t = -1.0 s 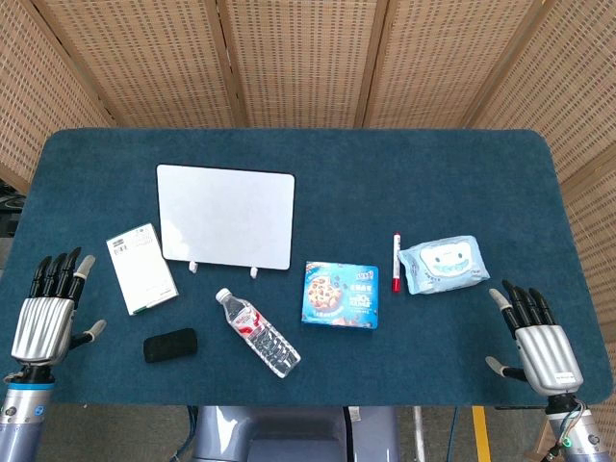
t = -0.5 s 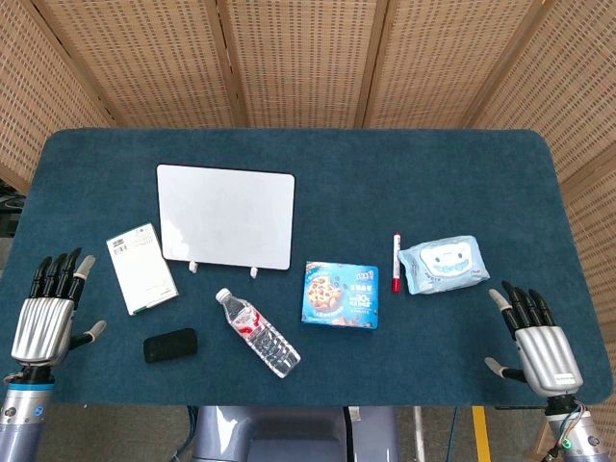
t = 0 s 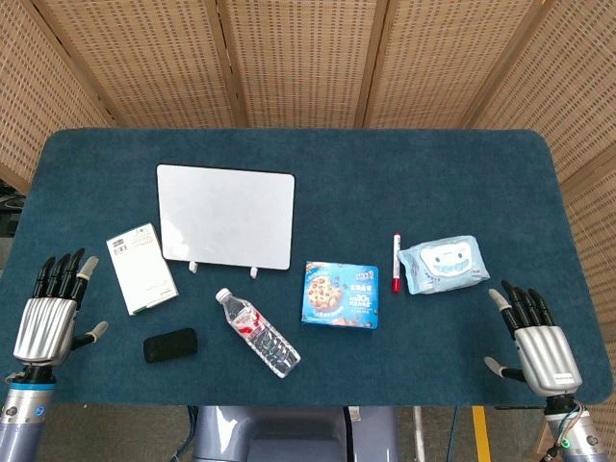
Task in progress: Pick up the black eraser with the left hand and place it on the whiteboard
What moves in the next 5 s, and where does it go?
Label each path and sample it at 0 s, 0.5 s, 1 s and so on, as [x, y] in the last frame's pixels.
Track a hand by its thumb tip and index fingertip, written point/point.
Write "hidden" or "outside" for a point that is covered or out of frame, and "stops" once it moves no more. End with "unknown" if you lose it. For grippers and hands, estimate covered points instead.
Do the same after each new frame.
black eraser: [170, 345] [170, 345] [170, 345] [170, 345] [170, 345] [170, 345] [170, 345] [170, 345] [170, 345] [170, 342] [169, 330]
left robot hand: [106, 323]/[95, 258] [126, 334]/[121, 267] [138, 353]/[142, 295] [143, 365]/[150, 318] [148, 367]/[152, 323] [158, 364]/[161, 322] [167, 363]/[171, 322] [172, 365]/[176, 325] [173, 366]/[176, 328] [172, 361]/[175, 327] [171, 346]/[174, 314]

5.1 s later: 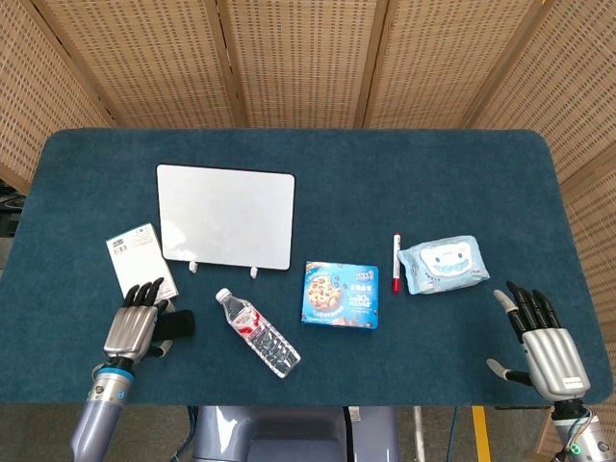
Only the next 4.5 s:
black eraser: [168, 326] [167, 269] [173, 223] [192, 211] [208, 209] [214, 208] stops
left robot hand: [170, 343]/[173, 311] [166, 286]/[167, 254] [168, 241]/[176, 209] [184, 229]/[197, 199] [199, 225]/[216, 198] [204, 223]/[223, 196] [205, 223]/[225, 195] [203, 230]/[225, 189] [196, 243]/[212, 191] [188, 260]/[189, 201]
right robot hand: [488, 361]/[496, 292] [488, 360]/[495, 291] [489, 356]/[498, 287] [490, 353]/[500, 285] [492, 351]/[503, 282] [494, 348]/[505, 281] stops

